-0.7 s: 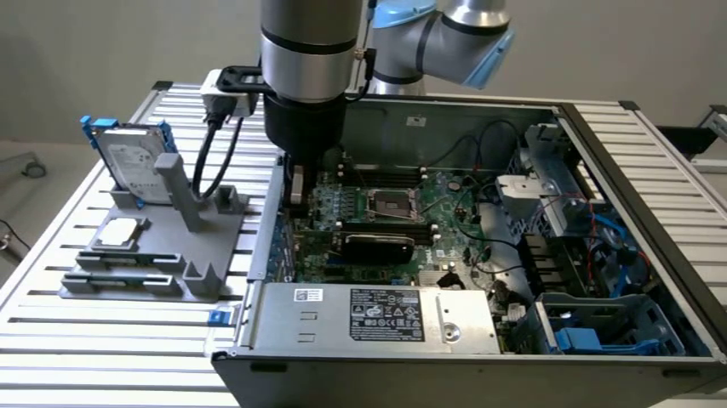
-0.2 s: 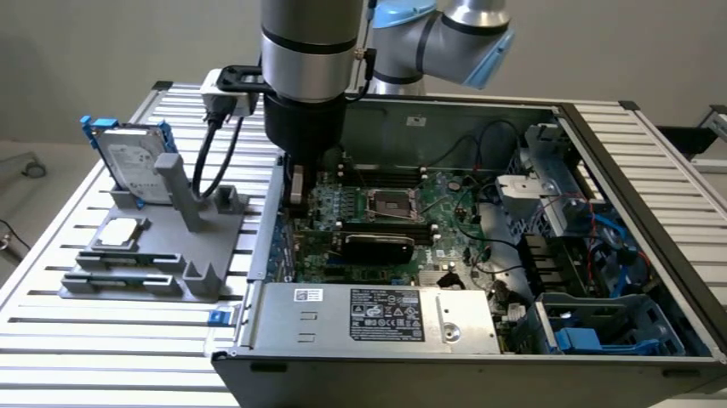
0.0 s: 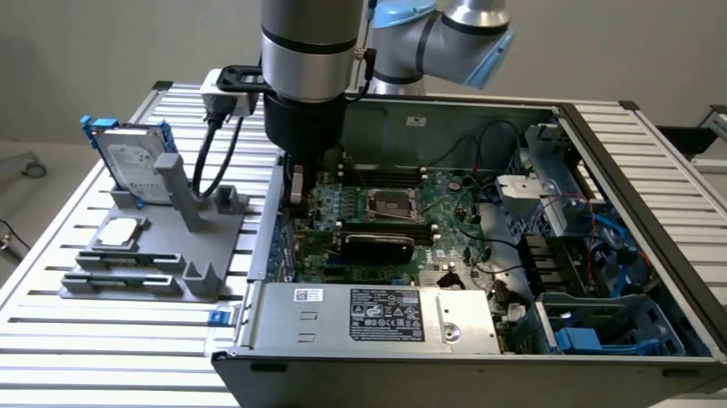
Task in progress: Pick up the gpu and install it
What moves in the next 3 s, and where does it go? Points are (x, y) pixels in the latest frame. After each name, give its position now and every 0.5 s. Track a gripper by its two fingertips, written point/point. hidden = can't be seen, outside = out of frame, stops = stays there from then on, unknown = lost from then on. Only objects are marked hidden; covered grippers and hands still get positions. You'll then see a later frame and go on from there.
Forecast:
gripper: (299, 214)/(299, 215) (299, 215)/(299, 215) (299, 216)/(299, 216) (299, 217)/(299, 217) (301, 217)/(301, 217) (310, 217)/(310, 217) (323, 216)/(323, 216)

